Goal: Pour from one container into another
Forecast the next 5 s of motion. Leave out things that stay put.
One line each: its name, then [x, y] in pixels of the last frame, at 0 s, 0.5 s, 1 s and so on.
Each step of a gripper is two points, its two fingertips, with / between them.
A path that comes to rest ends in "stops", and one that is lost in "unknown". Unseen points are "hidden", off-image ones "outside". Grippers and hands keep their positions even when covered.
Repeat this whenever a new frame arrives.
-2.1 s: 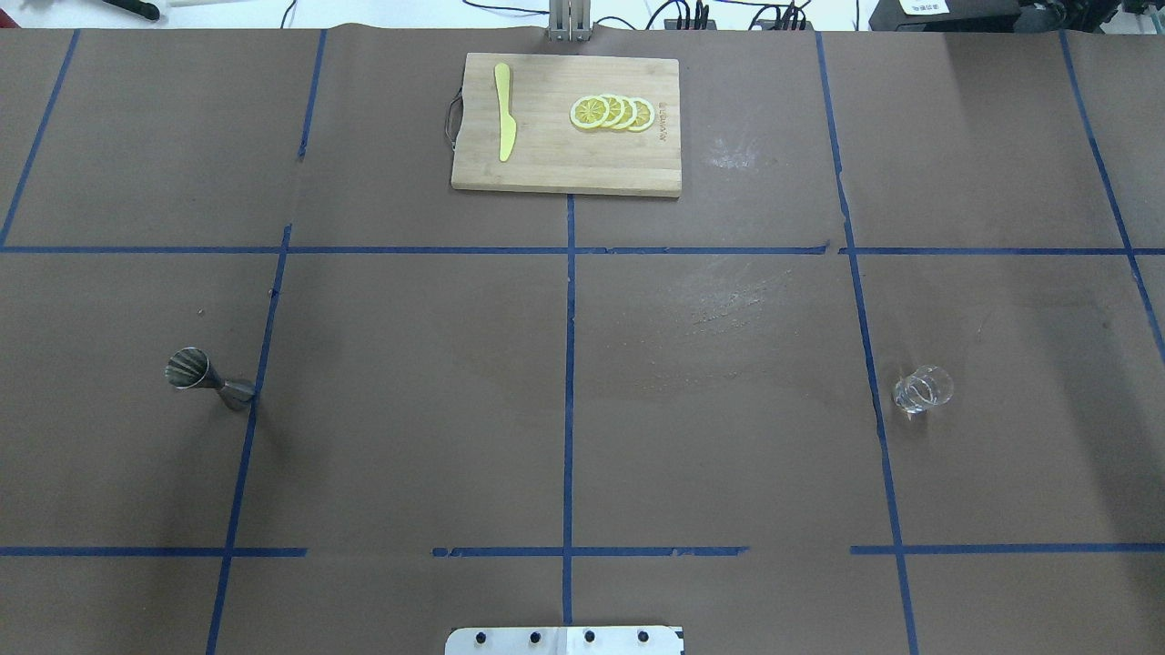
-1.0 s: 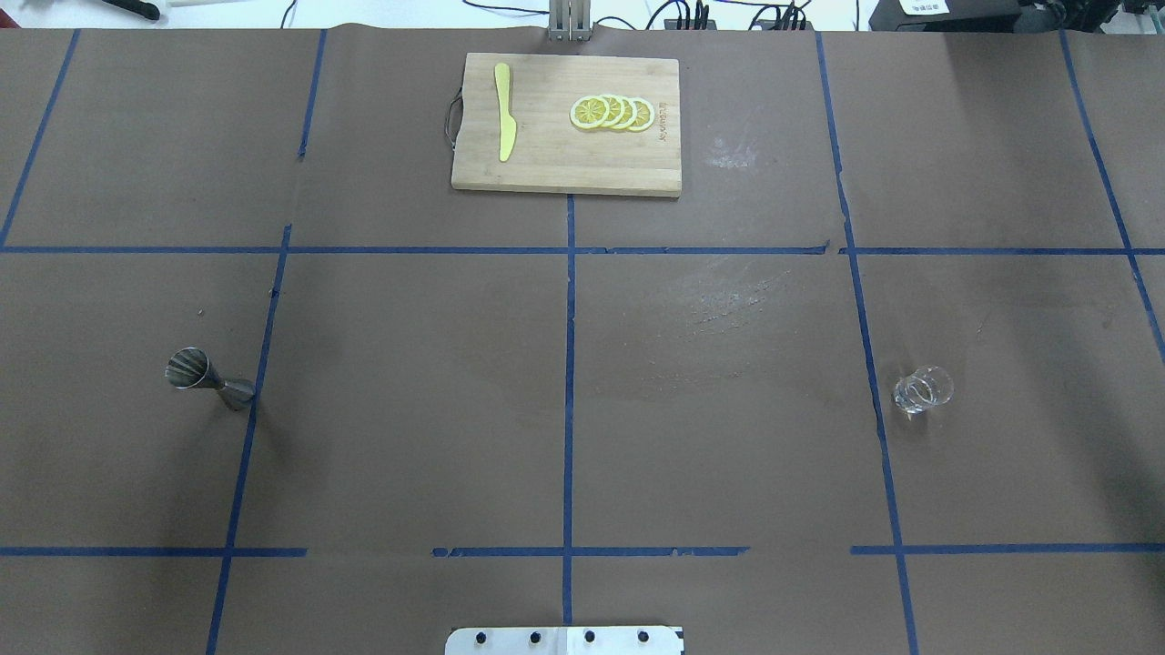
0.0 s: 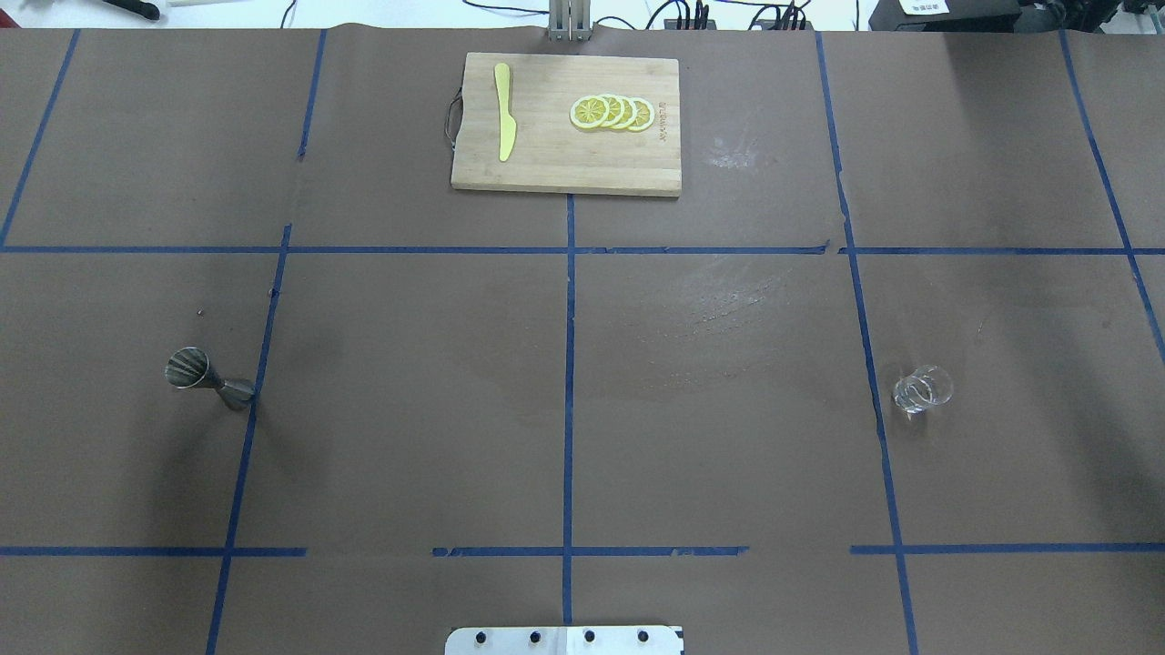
robot's left gripper: outside outside [10, 194]/[61, 225] [44, 229]/[96, 256] [105, 265]/[164, 285] [121, 297]/[187, 315] [141, 327]/[206, 345] [167, 350]/[229, 369] [188, 364]/[246, 382] [203, 367]/[249, 381] [208, 367]/[246, 379]

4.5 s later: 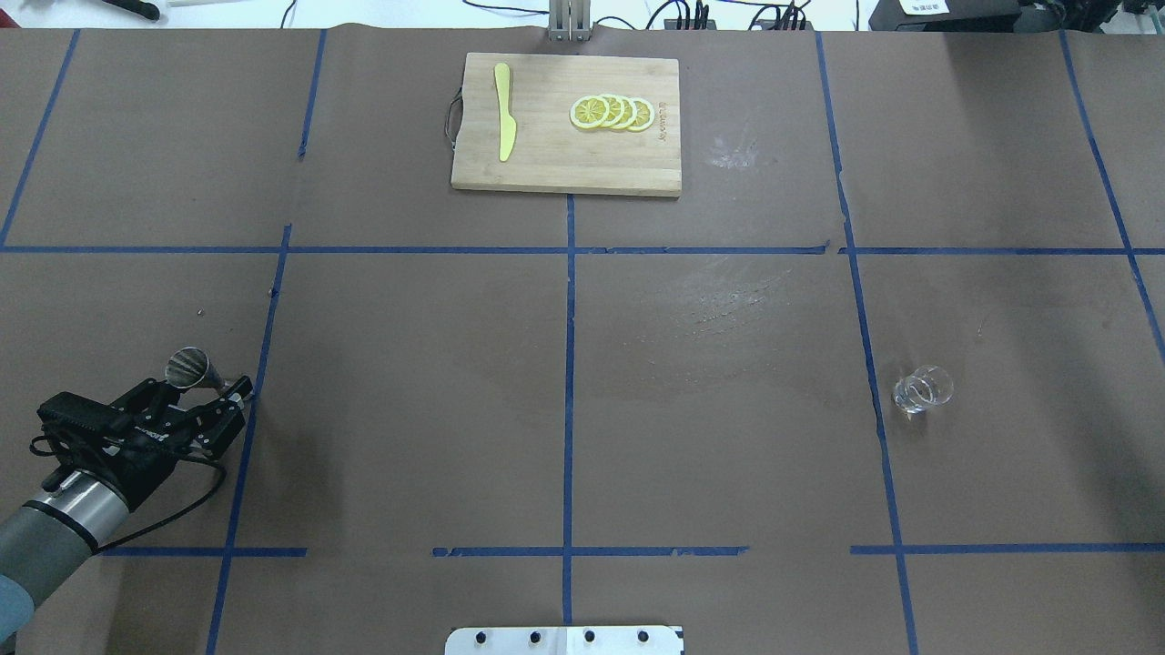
steel jigger: [207, 378] [207, 378] [207, 378] [207, 378] [208, 378] [209, 375] [225, 374] [242, 373] [274, 365] [346, 334] [465, 301]
robot's left gripper: [202, 367]/[249, 382] [207, 367]/[246, 380] [211, 368]/[243, 378] [211, 369]/[243, 379] [214, 370]/[241, 378] [222, 370]/[236, 374] [232, 361]/[246, 367] [258, 370]/[270, 379] [297, 357]/[305, 372] [361, 337]/[367, 353] [481, 301]/[487, 317]

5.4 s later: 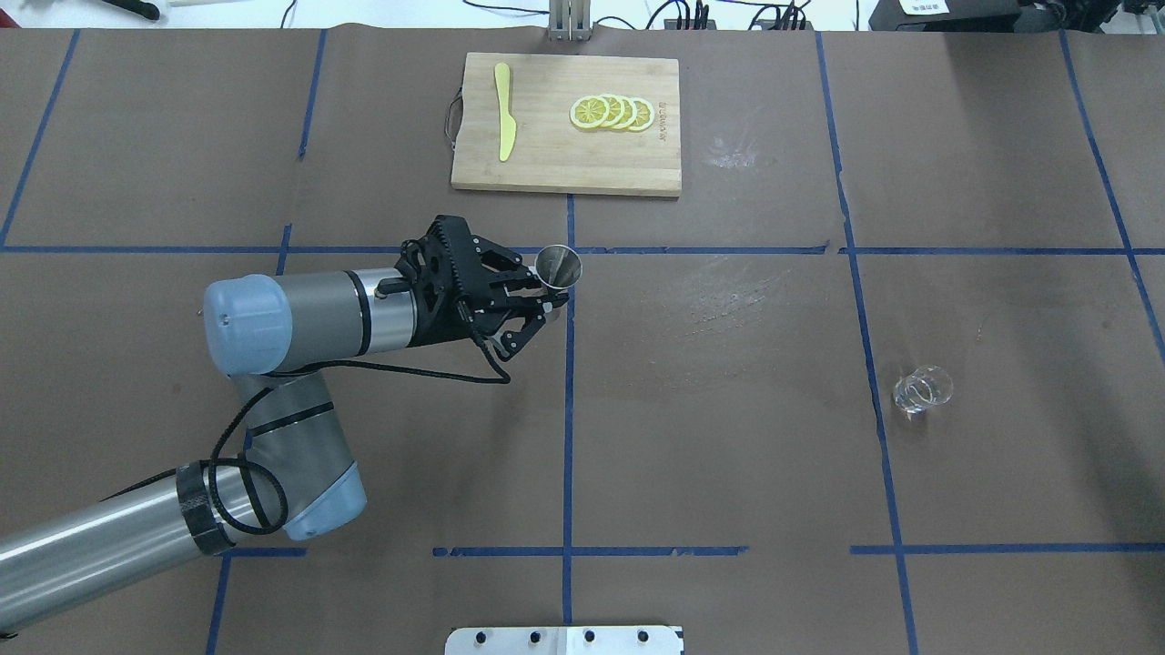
steel jigger: [557, 275] [596, 291] [602, 294] [602, 293] [598, 288] [596, 284] stops
robot's left gripper: [558, 283]/[564, 299] [595, 296]/[599, 312] [603, 308]/[606, 324] [600, 301]/[603, 318] [596, 295]/[600, 312] [595, 293]/[598, 310] stops
robot's right gripper: outside outside outside [1100, 231]/outside [1016, 258]/[1092, 271] [934, 289]/[1009, 303] [915, 319]/[992, 325] [909, 339]/[984, 345] [905, 355]/[978, 360] [892, 366]/[964, 369] [884, 375]/[955, 377]

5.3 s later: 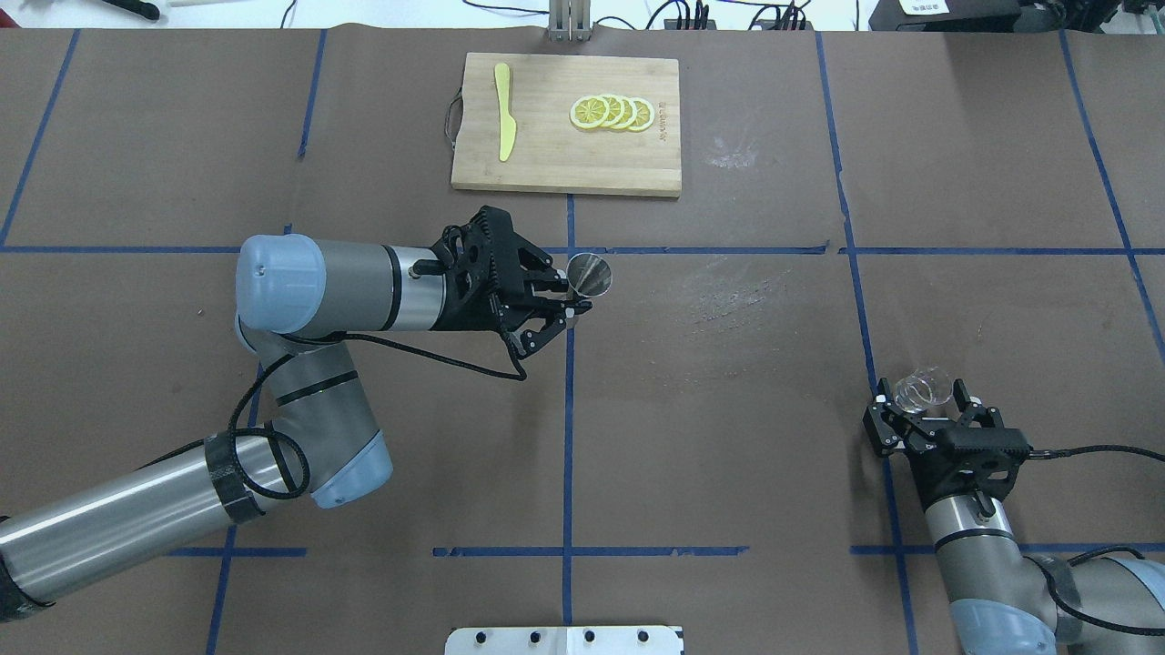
small clear glass cup: [923, 389] [923, 389] [923, 389] [925, 388] [925, 385] [921, 357] [895, 319] [844, 288] [781, 264] [732, 249] [686, 235]
robot's right gripper: [882, 379]/[952, 380] [883, 383]/[946, 384] [888, 381]/[942, 382] [892, 379]/[938, 380] [896, 373]/[934, 374] [890, 350]/[928, 352] [865, 310]/[906, 310] [831, 283]/[874, 278] [753, 257]/[797, 249] [701, 240]/[746, 228] [658, 229]/[703, 213]

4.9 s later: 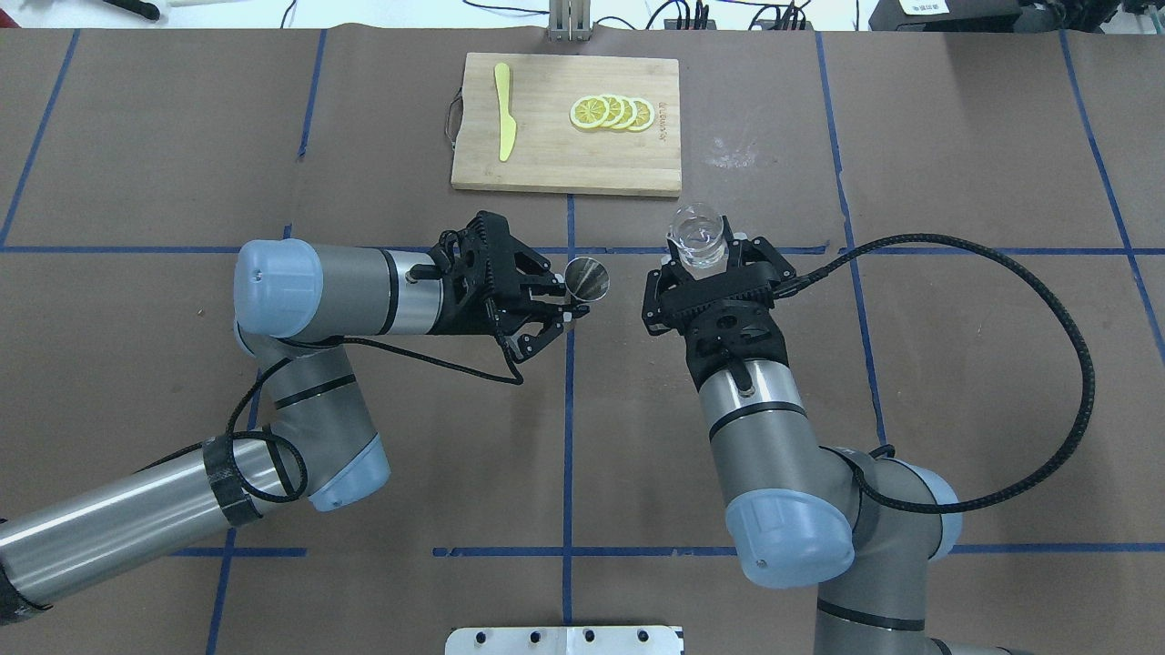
small clear glass cup: [697, 238] [658, 227] [654, 226] [649, 228] [643, 229] [628, 229] stops
robot's right gripper: [670, 231]/[715, 217] [640, 224]/[684, 205] [640, 225]/[682, 204] [642, 230]/[681, 207] [636, 231]/[673, 206] [627, 232]/[661, 206] [623, 238]/[657, 211] [624, 238]/[656, 210] stops

